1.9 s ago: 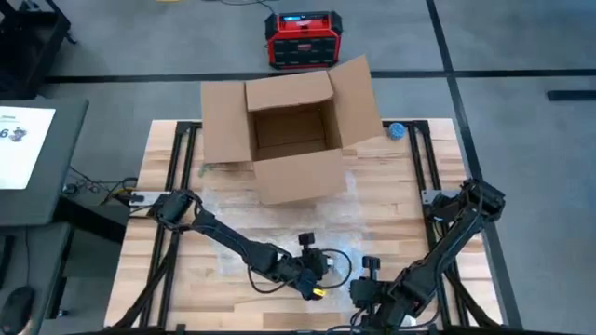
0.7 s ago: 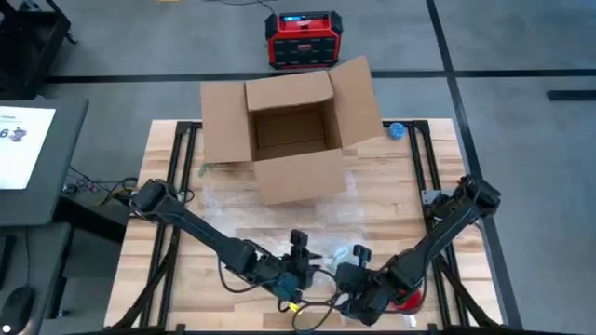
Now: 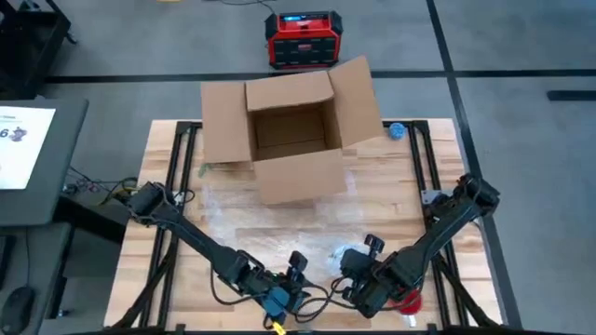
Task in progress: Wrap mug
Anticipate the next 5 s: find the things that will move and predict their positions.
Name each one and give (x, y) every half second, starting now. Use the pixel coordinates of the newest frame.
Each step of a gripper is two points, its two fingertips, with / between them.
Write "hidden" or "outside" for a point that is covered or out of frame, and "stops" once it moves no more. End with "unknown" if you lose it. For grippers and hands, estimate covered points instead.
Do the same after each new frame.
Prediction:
left gripper: (314, 284)/(310, 295) (325, 266)/(322, 277) (325, 271)/(321, 284) (324, 276)/(320, 291) (330, 270)/(327, 280) (328, 274)/(326, 281) stops
right gripper: (342, 264)/(348, 256) (341, 262)/(347, 253) (339, 259)/(346, 250) (337, 256)/(345, 247) (330, 262)/(336, 251) (333, 260)/(340, 251) stops

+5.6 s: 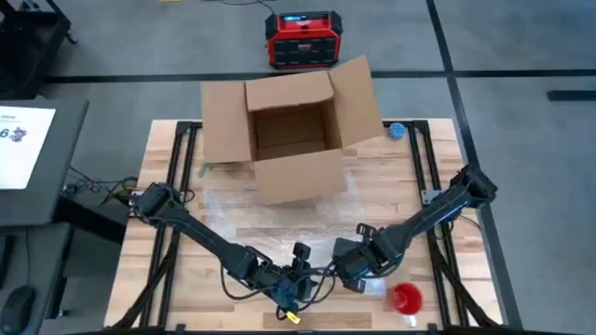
left gripper: (324, 276)/(322, 282) (327, 269)/(325, 276) (333, 263)/(330, 281) (341, 263)/(338, 280) (347, 259)/(345, 273) (347, 259)/(346, 267) (346, 260)/(345, 266) stops
right gripper: (333, 260)/(340, 249) (332, 257)/(338, 247) (335, 253)/(342, 244) (338, 255)/(345, 245) (339, 256)/(346, 247) (339, 257)/(345, 247) (337, 258)/(344, 249) (340, 259)/(347, 250) (343, 259)/(349, 250) stops

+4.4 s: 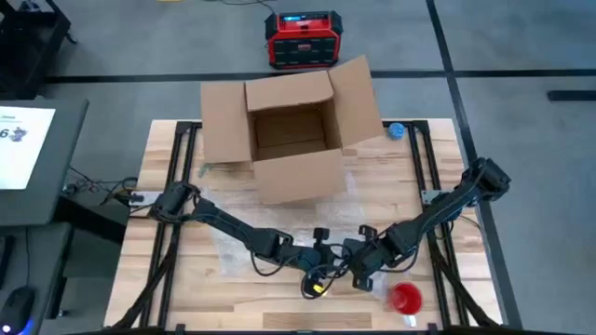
left gripper: (343, 262)/(342, 266) (343, 262)/(342, 266) (343, 262)/(342, 266) (343, 262)/(342, 266) (343, 262)/(342, 266) (343, 262)/(342, 266) (339, 261)/(338, 265) (335, 261)/(334, 265) (330, 259)/(329, 263) stops

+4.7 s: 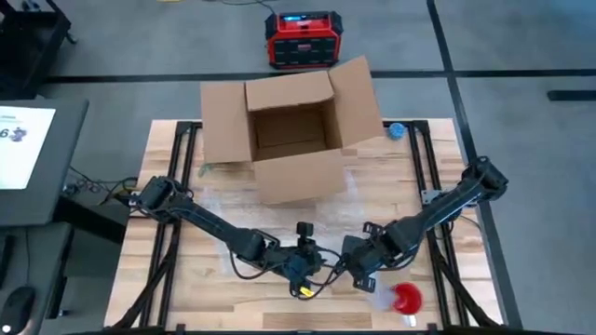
right gripper: (341, 257)/(347, 248) (338, 256)/(344, 247) (337, 255)/(343, 246) (341, 253)/(348, 244) (340, 254)/(347, 244) (363, 252)/(371, 242) (368, 255)/(375, 245) (349, 253)/(356, 242) (341, 251)/(349, 240) (345, 255)/(352, 245) (343, 256)/(351, 245)

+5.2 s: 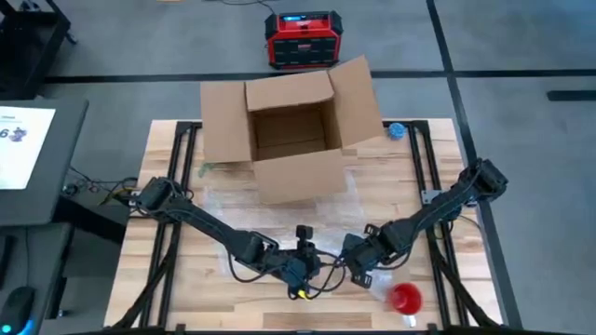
left gripper: (326, 262)/(325, 265) (324, 261)/(323, 264) (319, 245)/(317, 262) (311, 245)/(307, 259) (303, 241)/(295, 253) (299, 238)/(290, 254) (298, 233)/(294, 247) (298, 227)/(298, 241) stops

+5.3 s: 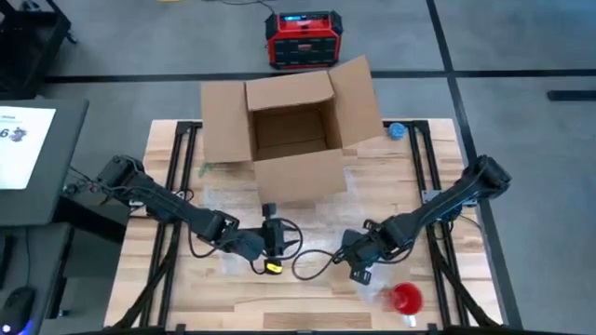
clear bubble wrap sheet: (363, 263) (363, 263) (362, 262) (363, 262) (363, 262) (358, 258) (353, 249) (353, 245) stops
left gripper: (297, 228)/(299, 242) (299, 231)/(301, 245) (315, 242)/(314, 255) (341, 239)/(341, 252) (353, 239)/(353, 252) (354, 240)/(353, 253) (351, 241)/(349, 254) (349, 242)/(348, 255) (347, 241)/(346, 254) (343, 240)/(341, 253) (338, 239)/(336, 252)
right gripper: (341, 250)/(348, 240) (350, 255)/(357, 245) (370, 267)/(377, 258) (378, 274)/(386, 265) (369, 267)/(377, 257) (358, 259)/(365, 249) (351, 250)/(359, 240) (346, 243)/(353, 233) (343, 242)/(351, 231) stops

